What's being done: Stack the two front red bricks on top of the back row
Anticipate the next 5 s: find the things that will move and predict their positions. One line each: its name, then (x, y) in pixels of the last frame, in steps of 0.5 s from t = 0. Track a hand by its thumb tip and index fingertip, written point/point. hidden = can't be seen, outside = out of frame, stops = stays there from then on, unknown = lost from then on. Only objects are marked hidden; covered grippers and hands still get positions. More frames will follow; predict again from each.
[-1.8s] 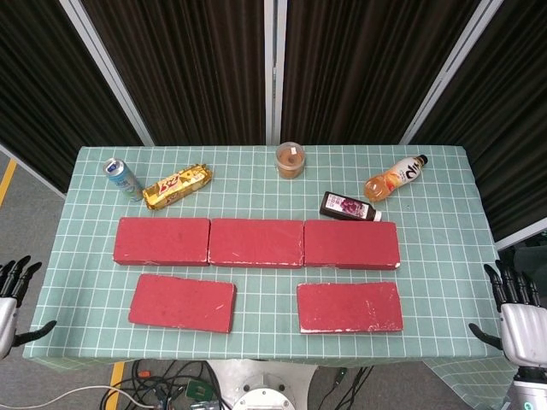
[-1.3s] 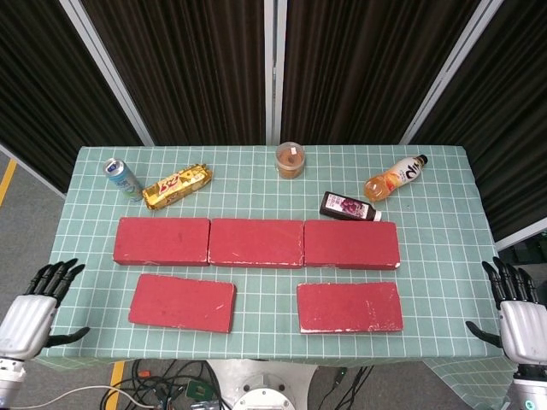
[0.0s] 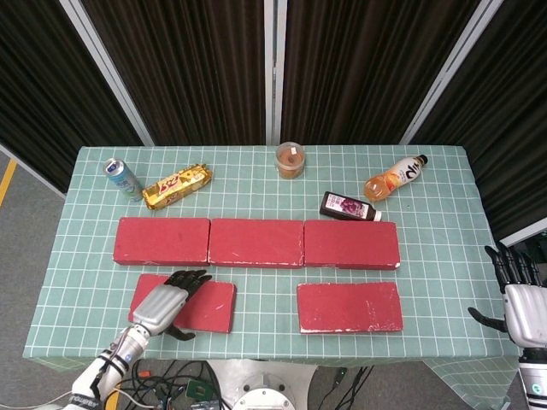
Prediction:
red brick: (182, 303) (182, 303) (182, 303) (182, 303) (180, 303) (173, 290) (186, 252) (200, 241) (204, 240) stops
left robot hand: (194, 336)/(211, 277) (197, 335)/(217, 279) (198, 332)/(217, 277) (198, 332)/(216, 276) (196, 332)/(213, 275) (190, 320)/(207, 259) (204, 280)/(219, 222) (218, 266)/(232, 212) (221, 264)/(234, 211) stops
right robot hand: (468, 308)/(485, 247) (470, 310)/(488, 248) (472, 311)/(491, 250) (474, 312)/(493, 251) (476, 312)/(496, 251) (479, 308)/(503, 248) (478, 306)/(501, 244) (473, 305)/(496, 243) stops

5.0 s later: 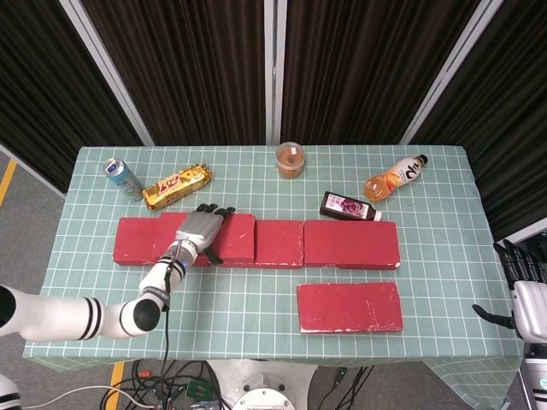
left robot hand: (222, 261)/(235, 209) (220, 261)/(233, 209) (219, 263)/(233, 209) (184, 260)/(195, 202) (123, 272)/(121, 209) (86, 294)/(74, 231) (73, 312)/(55, 249) (72, 315)/(55, 252) (71, 318)/(55, 255) stops
right robot hand: (473, 306)/(494, 244) (475, 306)/(497, 244) (477, 305)/(500, 244) (460, 311)/(474, 247) (420, 326)/(414, 263) (391, 334)/(370, 275) (376, 336)/(348, 281) (365, 336)/(337, 283) (356, 335)/(330, 281) stops

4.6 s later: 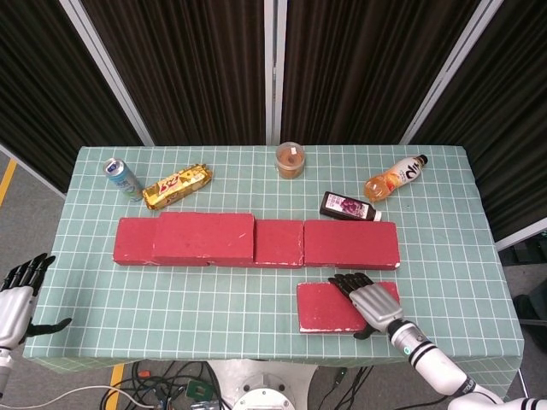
red brick with chipped edges: (350, 307) (349, 307) (348, 303) (358, 259) (348, 238) (329, 238) (317, 239) (310, 239) (308, 239) stops
right robot hand: (354, 336)/(328, 279) (353, 333)/(329, 278) (352, 331)/(329, 273) (359, 288)/(339, 228) (350, 267)/(329, 209) (333, 265)/(310, 210) (321, 265)/(297, 211) (314, 263)/(291, 209) (312, 262)/(290, 209) stops

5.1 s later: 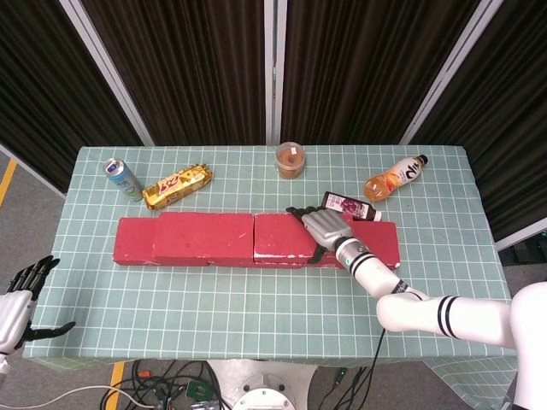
right robot hand: (308, 261)/(286, 209) (307, 262)/(285, 210) (305, 264)/(283, 211) (304, 263)/(282, 209) (307, 266)/(285, 208) (362, 242)/(352, 179) (363, 245)/(356, 187) (356, 247)/(350, 191) (352, 248)/(344, 192) (352, 247)/(346, 191) (392, 265)/(390, 204)

